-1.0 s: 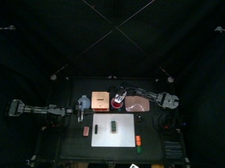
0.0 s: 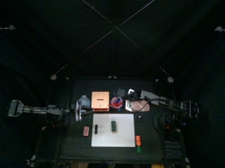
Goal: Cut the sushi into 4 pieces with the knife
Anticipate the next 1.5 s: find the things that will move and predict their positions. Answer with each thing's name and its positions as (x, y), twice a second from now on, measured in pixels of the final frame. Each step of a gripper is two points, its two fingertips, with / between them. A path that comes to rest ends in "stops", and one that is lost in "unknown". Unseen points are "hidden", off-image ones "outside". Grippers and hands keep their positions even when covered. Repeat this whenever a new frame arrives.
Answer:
red plastic knife: (116, 105) (116, 109) (115, 113) (115, 113)
left gripper: (93, 109)/(93, 112) (98, 109)/(98, 114) (102, 109)/(103, 116) (105, 108)/(106, 116)
right gripper: (119, 103)/(120, 105) (121, 108)/(121, 110) (122, 113)/(122, 114) (121, 113)/(121, 114)

